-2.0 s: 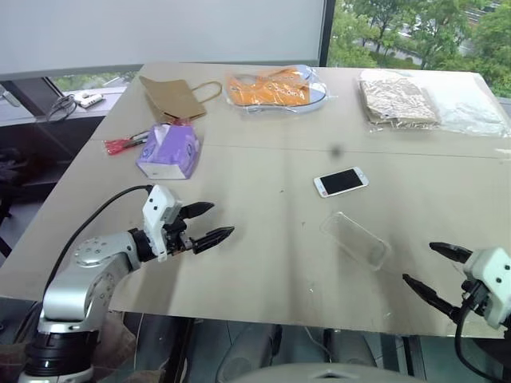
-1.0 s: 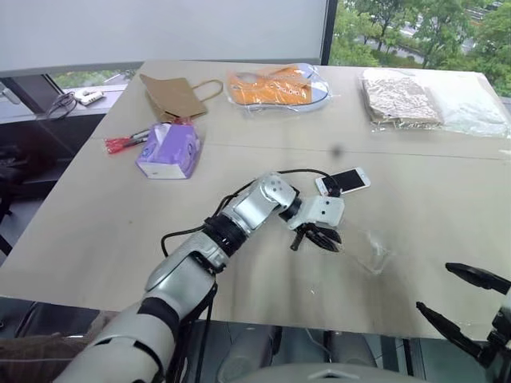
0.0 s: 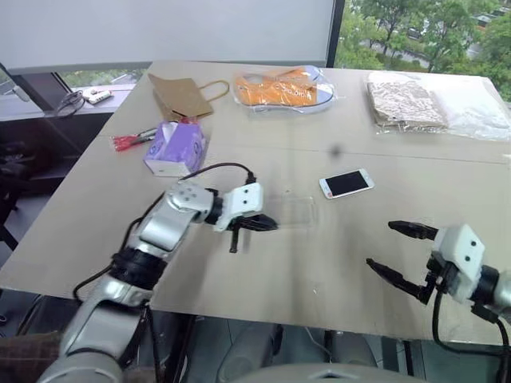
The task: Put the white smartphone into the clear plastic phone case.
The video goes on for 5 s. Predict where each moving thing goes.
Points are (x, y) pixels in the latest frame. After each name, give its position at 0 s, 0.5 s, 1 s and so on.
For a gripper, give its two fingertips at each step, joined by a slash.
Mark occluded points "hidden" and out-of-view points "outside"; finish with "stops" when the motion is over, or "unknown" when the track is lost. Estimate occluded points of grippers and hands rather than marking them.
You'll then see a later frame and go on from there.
white smartphone: (347, 184) (337, 182) (331, 180) (324, 179) (314, 178) (317, 179) (317, 179) (313, 184) (310, 182) (312, 175) (310, 174)
clear plastic phone case: (288, 212) (292, 212) (289, 212) (287, 211) (275, 212) stops
left gripper: (277, 224)/(278, 228) (270, 215)/(275, 228) (255, 204)/(265, 227) (240, 193)/(255, 226) (235, 198)/(255, 230) (238, 198)/(258, 229) (240, 203)/(260, 232) (243, 200)/(262, 229) (242, 202)/(260, 231) (234, 206)/(252, 234) (227, 208)/(246, 235)
right gripper: (388, 224)/(366, 260) (371, 203)/(356, 235) (351, 183)/(342, 213) (331, 164)/(329, 191) (316, 166)/(313, 193) (314, 153)/(313, 160) (316, 163)/(314, 166) (330, 174)/(324, 194) (328, 174)/(322, 197) (327, 168)/(321, 188) (321, 162)/(319, 177)

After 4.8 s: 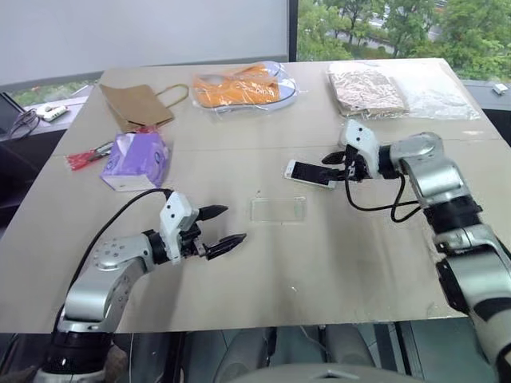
white smartphone: (311, 174) (310, 174) (309, 173) (308, 173) (310, 172) (309, 171) (310, 173) (319, 180) (329, 191) (324, 191) (304, 203)
right gripper: (321, 161)/(319, 176) (321, 163)/(317, 179) (321, 165)/(315, 183) (321, 167)/(313, 186) (319, 166)/(319, 171) (320, 162)/(312, 180) (320, 164)/(310, 184) (327, 173)/(321, 192) (337, 182)/(332, 203) (332, 182)/(326, 204) (313, 192)/(308, 217)

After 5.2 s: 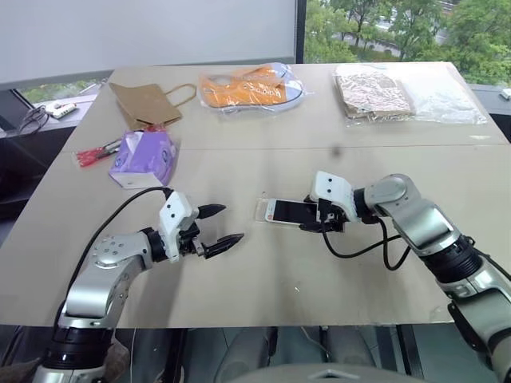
white smartphone: (294, 212) (291, 211) (290, 211) (291, 211) (289, 210) (290, 212) (291, 213) (290, 213) (290, 201) stops
clear plastic phone case: (283, 212) (282, 211) (282, 211) (283, 210) (281, 210) (283, 211) (285, 212) (283, 212) (282, 201) (283, 201) (278, 201)
right gripper: (304, 200)/(299, 227) (301, 199)/(296, 225) (300, 199)/(295, 226) (276, 172)/(270, 192) (269, 204)/(267, 209) (269, 203)/(266, 210) (272, 199)/(270, 203) (275, 219)/(274, 223) (280, 217)/(279, 220) (259, 188)/(259, 191) (273, 194)/(271, 197)

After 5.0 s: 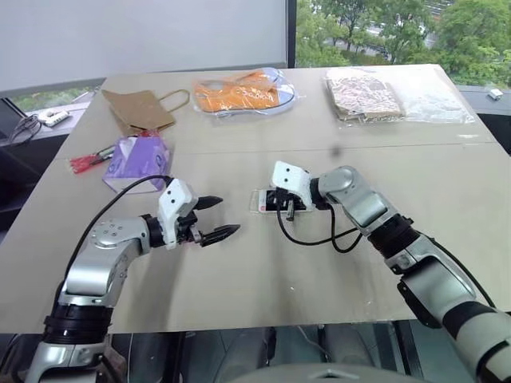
white smartphone: (286, 201) (286, 200) (288, 200) (286, 200) (284, 203) (289, 207) (290, 207) (289, 209) (292, 208) stops
clear plastic phone case: (278, 201) (278, 201) (280, 200) (278, 201) (276, 203) (280, 207) (281, 208) (281, 210) (285, 210) stops
left gripper: (224, 199)/(240, 226) (220, 199)/(237, 224) (216, 199)/(234, 222) (219, 195)/(239, 218) (226, 179)/(247, 201) (232, 189)/(250, 212) (232, 191)/(252, 214) (232, 193)/(252, 216) (234, 194)/(253, 217) (235, 195)/(254, 217) (239, 191)/(257, 215)
right gripper: (273, 194)/(271, 197) (266, 187)/(265, 190) (258, 177)/(257, 180) (284, 172)/(283, 175) (283, 182)/(282, 185) (280, 169)/(279, 172) (272, 203)/(271, 207) (272, 206)/(270, 210) (275, 203)/(273, 207) (273, 195)/(271, 199) (277, 204)/(275, 208)

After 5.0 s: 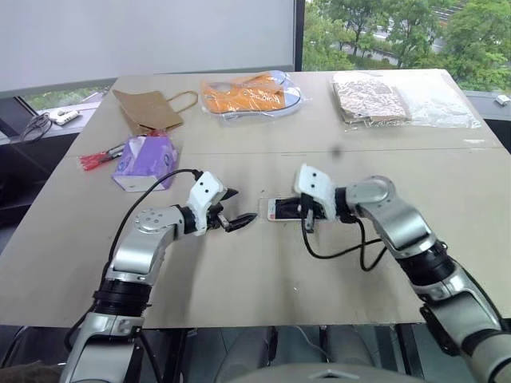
right gripper: (277, 204)/(275, 208) (283, 223)/(281, 227) (275, 201)/(273, 205) (272, 192)/(270, 196) (271, 194)/(270, 197) (267, 189)/(266, 192) (275, 210)/(274, 214) (274, 210)/(273, 214) (273, 211)/(271, 215) (285, 198)/(283, 208) (317, 188)/(315, 200)

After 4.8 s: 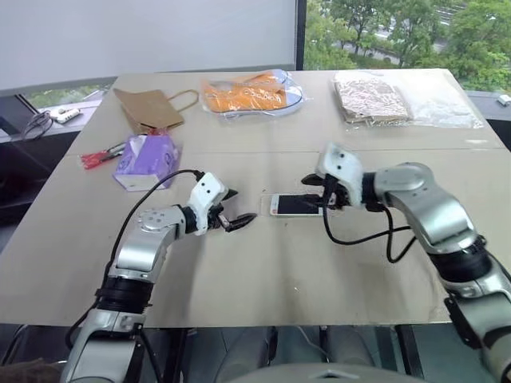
white smartphone: (298, 205) (299, 204) (295, 203) (291, 203) (287, 202) (285, 202) (283, 203) (281, 204) stops
clear plastic phone case: (288, 206) (290, 205) (288, 204) (287, 203) (286, 203) (284, 204) (283, 204) (281, 205) stops
left gripper: (238, 192)/(257, 215) (253, 203)/(255, 205) (255, 202)/(256, 204) (257, 202)/(258, 204) (257, 201)/(259, 203) (267, 206)/(269, 209) (264, 206)/(266, 209) (248, 199)/(249, 201) (248, 203)/(249, 205) (266, 201)/(268, 204) (275, 202)/(277, 204)
right gripper: (301, 180)/(299, 199) (340, 199)/(339, 202) (331, 198)/(330, 202) (322, 198)/(321, 201) (315, 198)/(314, 201) (314, 197)/(313, 200) (313, 197)/(312, 200) (310, 200)/(309, 203) (305, 201)/(304, 204) (310, 196)/(309, 199) (307, 199)/(305, 202)

